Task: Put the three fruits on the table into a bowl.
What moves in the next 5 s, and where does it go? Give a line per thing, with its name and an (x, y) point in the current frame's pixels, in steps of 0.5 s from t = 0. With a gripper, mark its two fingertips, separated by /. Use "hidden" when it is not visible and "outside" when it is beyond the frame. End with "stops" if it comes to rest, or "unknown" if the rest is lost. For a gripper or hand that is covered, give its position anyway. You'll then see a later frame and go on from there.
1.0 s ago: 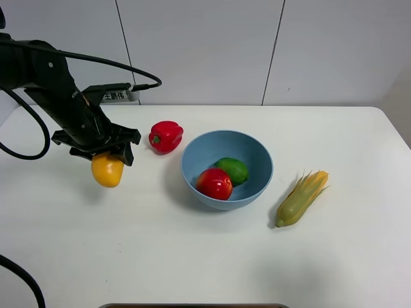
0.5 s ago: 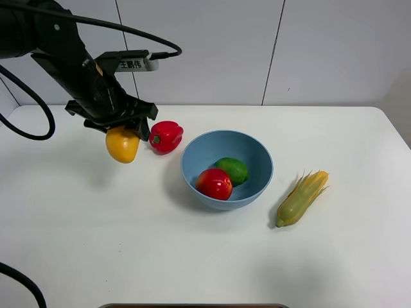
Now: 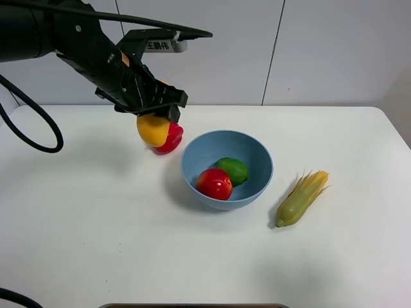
yellow mango: (155, 115) (181, 118) (203, 123) (213, 134) (218, 144) (212, 150) (208, 157) stops
black robot gripper: (175, 121)/(137, 116) (198, 125)/(165, 120) (217, 130)/(188, 127) (225, 141)/(198, 138) (230, 148)/(201, 144) (214, 147)/(173, 137) (171, 144)/(124, 128) (111, 137)/(54, 117) (51, 138)/(11, 118) outside outside

